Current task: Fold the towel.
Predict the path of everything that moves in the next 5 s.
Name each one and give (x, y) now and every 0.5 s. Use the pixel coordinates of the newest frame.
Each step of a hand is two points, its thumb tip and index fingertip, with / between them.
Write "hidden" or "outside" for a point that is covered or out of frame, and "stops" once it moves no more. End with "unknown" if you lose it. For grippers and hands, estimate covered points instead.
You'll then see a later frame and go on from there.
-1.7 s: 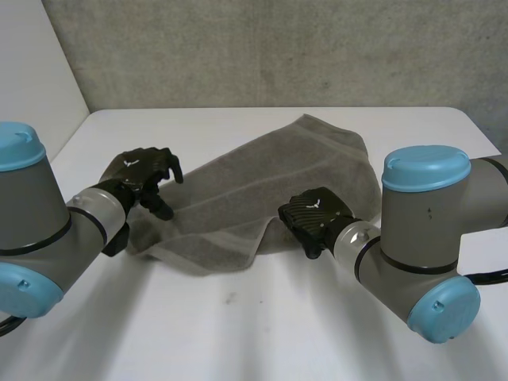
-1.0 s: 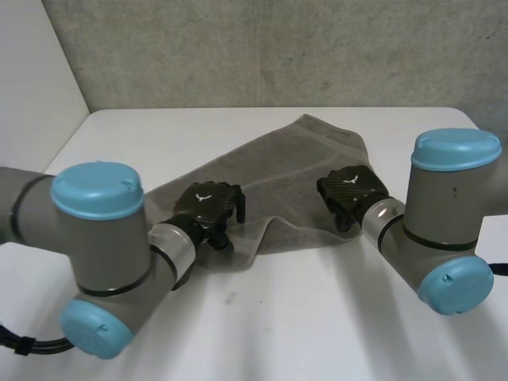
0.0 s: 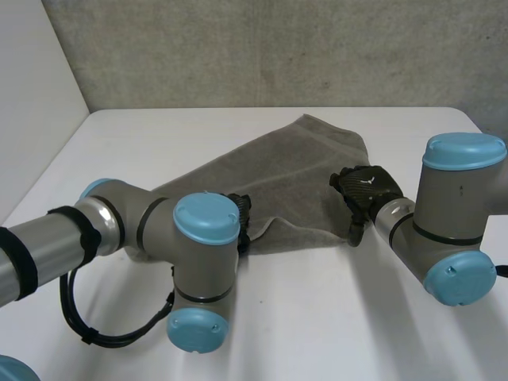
gray towel: (267, 197) (260, 191) (252, 188) (232, 190) (216, 193) (229, 192) (246, 167) (262, 143) (268, 164) (275, 202) (279, 210)
left robot hand: (242, 248)/(245, 238) (210, 239)/(217, 226) (171, 225)/(181, 209) (132, 197)/(146, 178) (114, 175)/(130, 157) (103, 169)/(119, 153) (118, 123)/(132, 110) (133, 76)/(144, 66) (133, 149)/(145, 137) (133, 204)/(145, 192) (121, 219)/(134, 206)
right robot hand: (354, 244)/(333, 183) (361, 239)/(336, 182) (353, 242)/(327, 186) (325, 247)/(304, 196) (339, 213)/(328, 182) (395, 148)/(389, 134) (392, 111)/(383, 96) (389, 75)/(377, 58) (373, 185)/(351, 166) (384, 254)/(365, 230) (421, 257)/(403, 231)

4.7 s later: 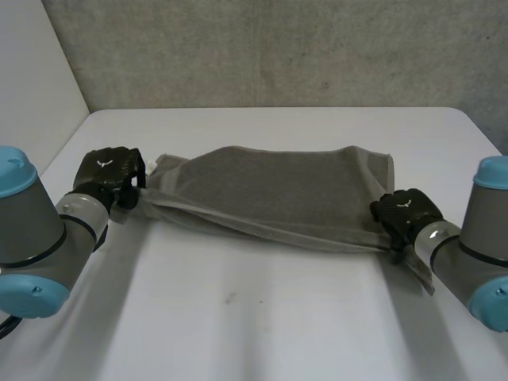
gray towel: (276, 202) (281, 216) (287, 231) (288, 244) (284, 233) (286, 229) (284, 229) (339, 235) (386, 240) (353, 240) (319, 240)
left robot hand: (130, 203)/(142, 191) (115, 230)/(129, 216) (100, 258)/(116, 241) (113, 233)/(129, 220) (144, 204)/(155, 195) (152, 214)/(169, 163) (140, 222)/(156, 155) (138, 230)/(154, 159) (142, 238)/(159, 166) (167, 245)/(189, 171) (191, 252)/(220, 175)
right robot hand: (395, 256)/(380, 228) (437, 259)/(419, 234) (480, 262)/(458, 240) (484, 251)/(452, 225) (420, 214)/(400, 197) (422, 206)/(399, 164) (434, 245)/(406, 189) outside outside outside (383, 290)/(349, 224)

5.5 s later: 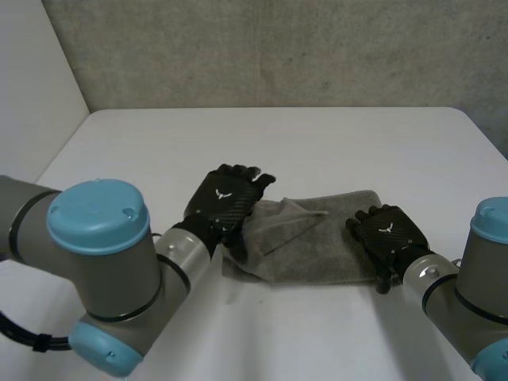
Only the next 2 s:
gray towel: (306, 240) (306, 240) (308, 238) (283, 237) (268, 237)
left robot hand: (241, 260)/(273, 179) (269, 251)/(294, 186) (225, 247)/(233, 184) (187, 237)/(193, 167) (165, 232)/(170, 157)
right robot hand: (382, 291)/(348, 225) (383, 288)/(352, 229) (387, 275)/(363, 235) (284, 250)/(257, 240) (221, 236)/(193, 244)

